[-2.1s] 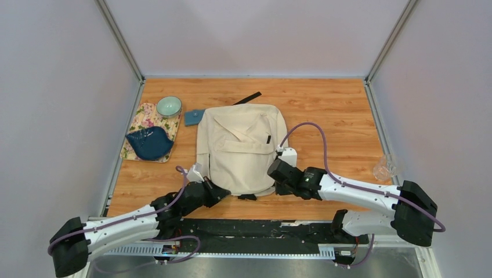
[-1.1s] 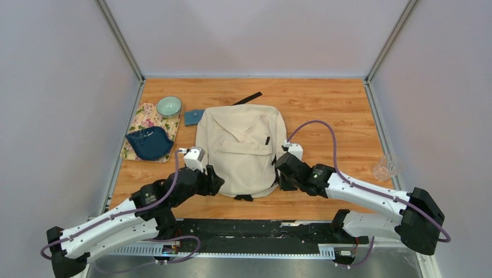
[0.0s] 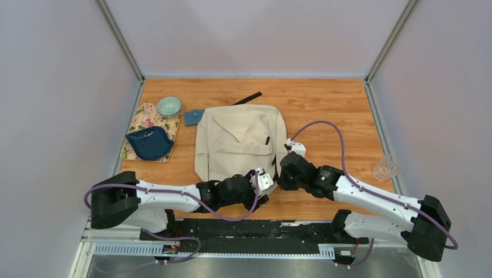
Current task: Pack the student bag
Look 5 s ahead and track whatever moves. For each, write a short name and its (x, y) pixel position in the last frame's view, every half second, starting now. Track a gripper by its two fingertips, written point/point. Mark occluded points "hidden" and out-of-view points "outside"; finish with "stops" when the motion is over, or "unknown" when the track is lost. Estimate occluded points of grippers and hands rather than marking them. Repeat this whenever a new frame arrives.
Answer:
robot's left gripper: (260, 186)/(267, 200) (261, 191)/(261, 191) (253, 198)/(253, 198) (250, 201)/(250, 201) (252, 202)/(252, 202) (252, 202)/(252, 202) (253, 202)/(253, 202) (253, 203)/(253, 203) (254, 204)/(254, 204) (260, 190)/(267, 201) (267, 194)/(268, 196)
robot's right gripper: (279, 182)/(279, 182) (279, 184)/(279, 184) (275, 176)/(275, 176) (271, 180)/(280, 180) (272, 182)/(284, 184) (267, 180)/(276, 182) (268, 184)/(272, 185) (271, 184)/(271, 184) (270, 178)/(270, 178) stops

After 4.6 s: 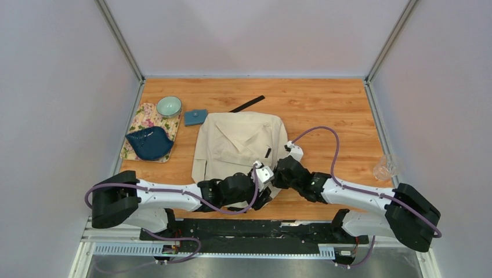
cream canvas backpack: (239, 160) (239, 160) (239, 160) (239, 162) (240, 164) (241, 165) (246, 166) stops
robot's left gripper: (265, 187)/(272, 198) (268, 195)/(268, 195) (265, 200)/(265, 200) (265, 202)/(265, 202) (263, 210)/(263, 210) (263, 212)/(263, 212) (274, 204)/(276, 210) (248, 177)/(259, 192) (259, 152)/(273, 163) (265, 149)/(280, 158) (269, 149)/(282, 157)
robot's right gripper: (270, 177)/(270, 177) (274, 179)/(274, 179) (271, 182)/(271, 182) (271, 182)/(271, 182) (274, 182)/(274, 182) (279, 174)/(279, 174) (291, 168)/(291, 168) (294, 174)/(305, 178) (284, 179)/(296, 184) (284, 181)/(295, 187) (285, 183)/(296, 189)

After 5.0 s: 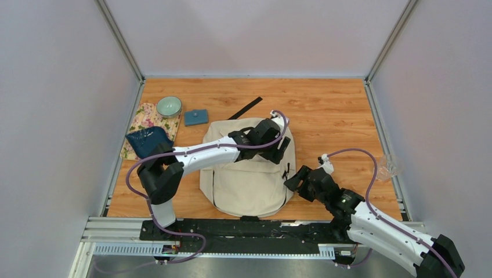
robot's left gripper: (268, 149)/(282, 157) (271, 151)/(281, 157) (271, 155)/(280, 161) (272, 155)/(275, 158) (272, 156)/(272, 156) (273, 154)/(273, 154) (272, 156)/(272, 156) (272, 154)/(272, 154) (267, 154)/(267, 154) (223, 149)/(223, 149) (195, 157)/(211, 160)
robot's right gripper: (285, 183)/(296, 188) (285, 183)/(296, 188) (286, 184)/(297, 189) (288, 184)/(299, 189) (288, 182)/(298, 188) (280, 171)/(290, 176) (278, 164)/(286, 169) (274, 163)/(279, 167) (278, 164)/(278, 164) (279, 166)/(279, 166) (278, 168)/(287, 174)

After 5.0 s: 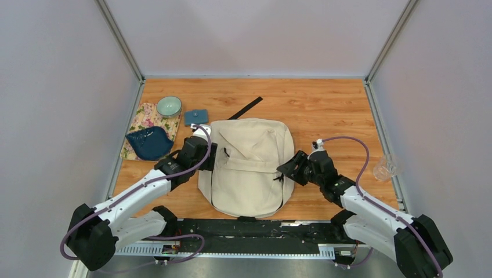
robot's left gripper: (196, 155)/(212, 159) (191, 168)/(207, 169) (188, 138)/(203, 134) (182, 132)/(197, 125) (182, 124)/(197, 119) (184, 124)/(198, 121) (185, 123)/(199, 120) (185, 122)/(195, 119) (190, 120)/(190, 120) (190, 124)/(190, 124) (181, 114)/(181, 114)
robot's right gripper: (278, 168)/(285, 173) (284, 171)/(294, 178) (285, 175)/(294, 182) (286, 177)/(295, 184) (285, 179)/(296, 186) (284, 177)/(294, 184) (283, 177)/(294, 184) (283, 177)/(294, 184) (282, 177)/(293, 184) (282, 176)/(293, 183) (283, 173)/(293, 180)

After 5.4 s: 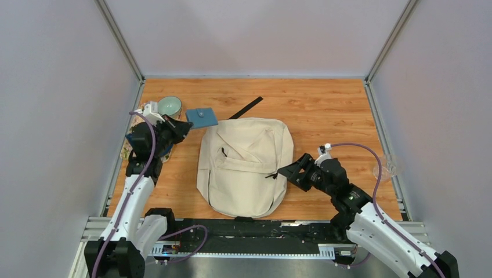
small blue wallet: (201, 118) (218, 127) (224, 133) (227, 137) (233, 145) (252, 150) (260, 152) (263, 154) (267, 157) (263, 164) (260, 168)
robot's left gripper: (192, 123)/(192, 123) (207, 132)/(207, 132) (212, 137)/(212, 137) (214, 141)/(214, 141) (220, 148)/(220, 148) (241, 153)/(241, 153) (247, 155)/(247, 155) (249, 157)/(249, 157) (245, 159)/(251, 160) (250, 159)/(251, 160) (251, 165)/(250, 167)
robot's right gripper: (278, 171)/(286, 177) (279, 173)/(288, 180) (279, 182)/(290, 190) (287, 179)/(287, 179) (286, 159)/(297, 165) (273, 162)/(279, 169) (263, 159)/(267, 165) (267, 158)/(267, 158) (273, 161)/(273, 161) (267, 169)/(267, 169) (265, 171)/(266, 170)

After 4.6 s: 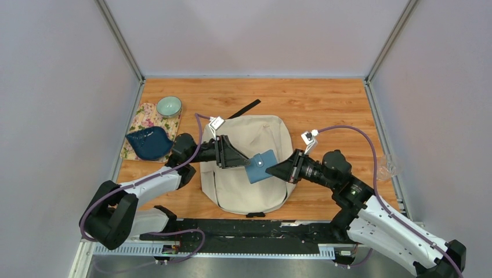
small blue wallet: (261, 167) (259, 168) (258, 166) (256, 160) (257, 159) (258, 159) (258, 159) (259, 162) (259, 162) (259, 161) (272, 162)
robot's right gripper: (267, 169)/(267, 169) (265, 171)/(265, 171) (268, 165)/(277, 166) (264, 171)/(272, 174) (259, 166)/(263, 168) (258, 164)/(259, 165) (258, 164)/(260, 165) (259, 163)/(261, 164) (261, 160)/(264, 162) (260, 161)/(262, 163) (265, 164)/(265, 164)

